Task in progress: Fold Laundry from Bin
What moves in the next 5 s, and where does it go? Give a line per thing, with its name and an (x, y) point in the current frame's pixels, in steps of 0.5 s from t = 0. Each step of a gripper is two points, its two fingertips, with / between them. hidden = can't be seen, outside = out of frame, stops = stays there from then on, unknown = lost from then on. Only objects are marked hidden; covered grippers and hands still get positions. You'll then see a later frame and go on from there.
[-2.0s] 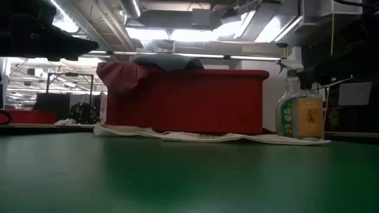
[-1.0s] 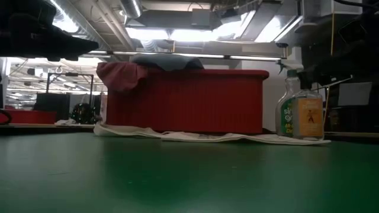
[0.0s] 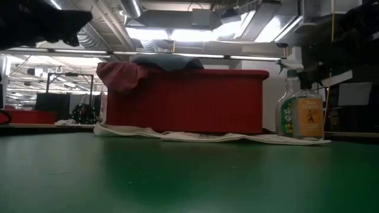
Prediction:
light blue jeans: (168, 70) (168, 70) (168, 70) (168, 70) (168, 70) (168, 70) (168, 70) (168, 70) (166, 64) (169, 55) (175, 46)
robot's left gripper: (93, 16)/(93, 15) outside (95, 5)/outside outside outside (188, 6)/(195, 6) (184, 48)/(191, 54) (172, 56)/(177, 66) (175, 55)/(178, 57) (176, 14)/(176, 14) outside
robot's right gripper: (310, 51)/(310, 51) (309, 51)/(309, 51) (306, 53)/(306, 53) (305, 39)/(305, 40) (304, 40)/(304, 40) (304, 40)/(304, 40) (305, 41)/(304, 41) (305, 41)/(304, 41) (303, 42)/(302, 42) (301, 27)/(299, 31) outside/(302, 9)

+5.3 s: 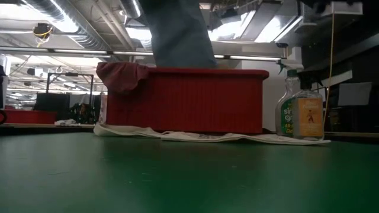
light blue jeans: (179, 40) (175, 39) (171, 37) (166, 37) (162, 37) (161, 37) (171, 36) (184, 34) (204, 32) (200, 40) (176, 54)
robot's right gripper: outside (239, 19)/(243, 17) (209, 44)/(211, 43) (204, 47)/(207, 46) (191, 59)/(194, 58) (188, 62)/(189, 62) (198, 13)/(198, 13) outside outside outside outside

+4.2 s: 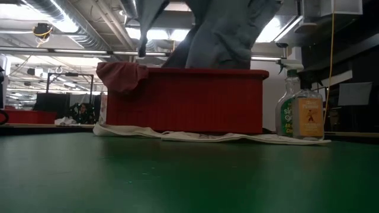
light blue jeans: (214, 32) (191, 46) (167, 60) (131, 73) (81, 79) (83, 77) (87, 75) stops
robot's right gripper: outside outside outside outside outside outside outside outside outside (177, 84)/(165, 87) (172, 137)/(164, 129)

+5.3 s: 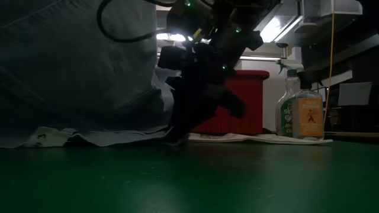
light blue jeans: (90, 77) (93, 79) (166, 78) (191, 76) (181, 96) (172, 111) (172, 111) (166, 115) (160, 118) (160, 118) (163, 123)
robot's right gripper: (171, 134)/(169, 132) (197, 82)/(196, 82) (254, 60)/(254, 60) (277, 71)/(277, 71) (280, 78)/(279, 77) (287, 76)/(286, 75) (288, 75)/(287, 74) (289, 75)/(286, 73) (292, 77)/(287, 76) (292, 60)/(286, 67) (308, 117)/(298, 118)

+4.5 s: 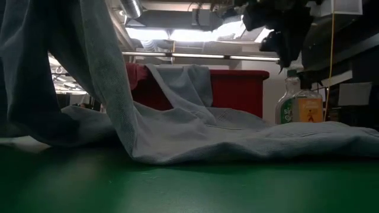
light blue jeans: (160, 118) (163, 123) (166, 128) (169, 133) (170, 139) (171, 145) (172, 148) (172, 149) (170, 149) (165, 148) (159, 142)
robot's left gripper: outside outside outside outside (68, 50)/(70, 47) (25, 92)/(27, 94) (35, 129)/(41, 133) (34, 144)/(37, 145) outside outside outside
robot's right gripper: (292, 60)/(286, 67) (308, 117)/(298, 118) outside outside outside outside outside outside outside outside outside

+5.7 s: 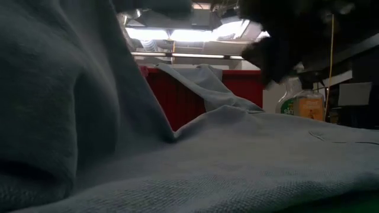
light blue jeans: (151, 133) (152, 124) (151, 124) (151, 124) (151, 124) (149, 128) (148, 129) (148, 128) (178, 109) (205, 105) (192, 114)
robot's left gripper: outside outside outside outside outside outside outside outside outside (102, 24)/(105, 19) (85, 20)/(87, 11)
robot's right gripper: (274, 76)/(261, 82) outside outside outside outside/(135, 11) (89, 31)/(90, 40) outside (92, 27)/(92, 28) (194, 81)/(194, 80) (223, 117)/(223, 117) (229, 117)/(228, 117)

